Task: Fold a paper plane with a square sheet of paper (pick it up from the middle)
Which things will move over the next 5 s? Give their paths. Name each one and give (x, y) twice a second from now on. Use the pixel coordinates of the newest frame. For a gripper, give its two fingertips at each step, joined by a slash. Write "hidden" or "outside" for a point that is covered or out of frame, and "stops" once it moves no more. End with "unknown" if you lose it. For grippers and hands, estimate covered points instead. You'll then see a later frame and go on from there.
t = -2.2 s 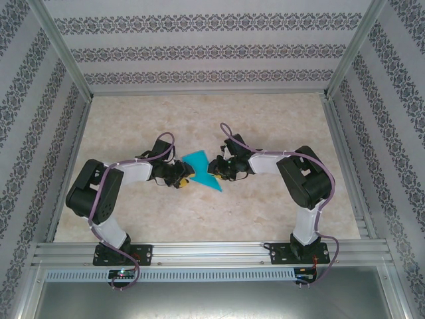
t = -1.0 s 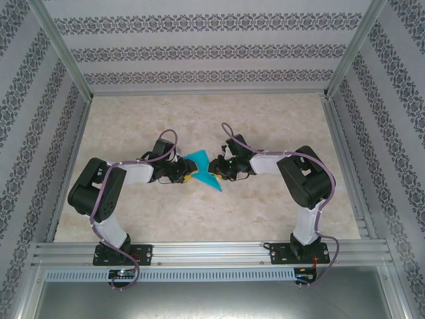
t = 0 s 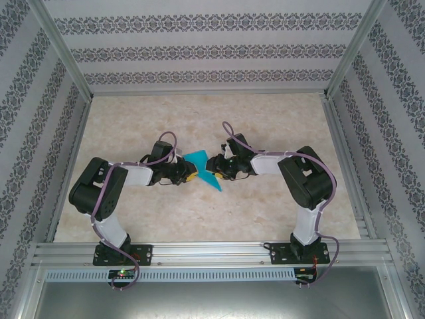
robot's left gripper: (196, 174)/(198, 172) (198, 171)/(198, 171) (198, 172)/(198, 171) (197, 172)/(198, 172) (197, 172)/(198, 171) (194, 174)/(198, 170) (178, 167)/(185, 157) (179, 172)/(186, 163) (193, 172)/(198, 166) (197, 170)/(201, 165) (200, 168)/(204, 163)
robot's right gripper: (207, 169)/(213, 173) (205, 163)/(215, 163) (201, 181)/(209, 173) (200, 184)/(207, 176) (201, 180)/(205, 174) (203, 179)/(204, 178) (205, 177)/(205, 177) (206, 174)/(206, 174) stops

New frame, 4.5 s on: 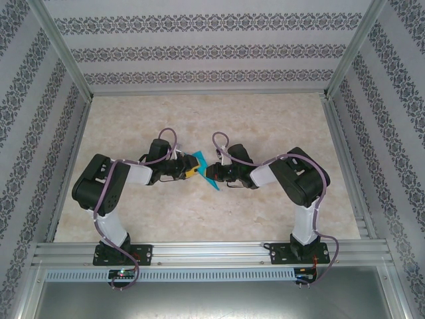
robot's left gripper: (197, 170)/(201, 165) (200, 167)/(204, 163) (200, 168)/(203, 164) (201, 168)/(203, 164) (201, 168)/(203, 164) (201, 167)/(204, 163) (204, 166)/(207, 162) (204, 170)/(208, 166) (203, 174)/(207, 170) stops
robot's right gripper: (205, 174)/(205, 174) (205, 173)/(205, 173) (205, 174)/(206, 174) (206, 176)/(211, 176) (209, 181)/(212, 180) (210, 180)/(210, 180) (207, 178)/(207, 178) (207, 180)/(207, 180) (208, 180)/(208, 180) (208, 179)/(208, 180) (210, 181)/(212, 182)

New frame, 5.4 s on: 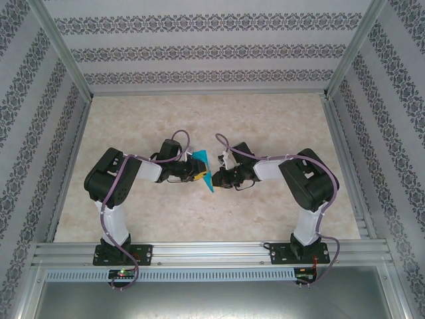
robot's left gripper: (205, 174)/(208, 171) (205, 174)/(208, 172) (205, 174)/(207, 173) (205, 174)/(206, 173) (205, 175)/(206, 173) (205, 175)/(206, 174) (204, 175)/(205, 174) (204, 175)/(205, 174) (205, 174)/(207, 173) (199, 160)/(202, 158) (199, 164)/(202, 163)

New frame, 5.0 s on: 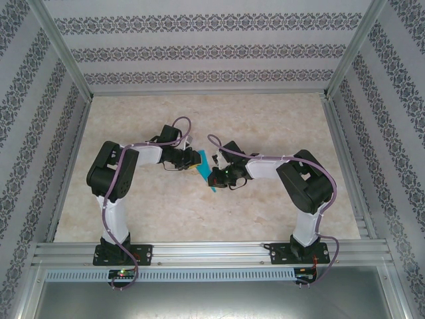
robot's left gripper: (199, 164)/(202, 163) (196, 162)/(199, 161) (184, 152)/(186, 151) (190, 155)/(190, 155) (206, 173)/(206, 173) (194, 161)/(194, 161) (176, 151)/(179, 149) (171, 158)/(189, 152) (192, 170)/(209, 166) (191, 174)/(200, 171) (196, 169)/(197, 169)
robot's right gripper: (210, 185)/(210, 185) (210, 186)/(210, 186) (210, 187)/(210, 187) (210, 187)/(210, 187) (210, 187)/(210, 187) (211, 187)/(211, 187) (209, 189)/(210, 190) (217, 154)/(232, 157) (235, 161)/(255, 168) (235, 164)/(253, 171) (235, 165)/(254, 172)

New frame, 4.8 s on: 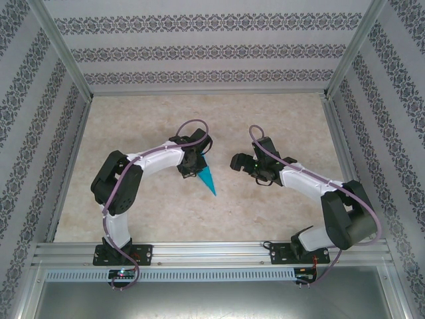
teal folded paper: (203, 170) (210, 165) (210, 165) (201, 170) (196, 173) (195, 174) (195, 174) (195, 174) (196, 174) (200, 173) (207, 172)
robot's left gripper: (195, 172)/(196, 171) (204, 157)/(204, 157) (203, 165)/(204, 165) (193, 172)/(193, 171) (186, 177)/(187, 177) (186, 177)/(187, 177) (186, 177)/(187, 177) (186, 177)/(187, 177) (186, 177)/(187, 177) (179, 175)/(187, 169) (161, 178)/(179, 166)
robot's right gripper: (234, 164)/(253, 171) (236, 164)/(255, 172) (230, 160)/(245, 166) (203, 171)/(214, 172) (195, 177)/(206, 176) (194, 179)/(204, 178) (197, 181)/(206, 180) (197, 184)/(205, 183) (198, 184)/(205, 183) (205, 181)/(206, 181) (212, 175)/(214, 175)

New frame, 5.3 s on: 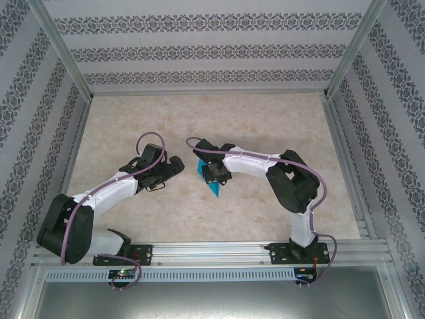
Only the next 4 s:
teal folded paper: (209, 173) (212, 165) (214, 157) (216, 150) stops
robot's left gripper: (161, 178)/(179, 167) (161, 179)/(180, 168) (161, 178)/(180, 168) (161, 178)/(181, 168) (150, 150)/(171, 140) (111, 151)/(134, 140) (107, 167)/(131, 159) (123, 154)/(145, 153) (128, 148)/(150, 148)
robot's right gripper: (213, 179)/(216, 178) (214, 180)/(217, 180) (217, 158)/(218, 158) (217, 157)/(220, 157) (214, 141)/(225, 142) (269, 130)/(295, 134) (292, 152)/(316, 159) (278, 144)/(301, 146) (277, 144)/(300, 146)

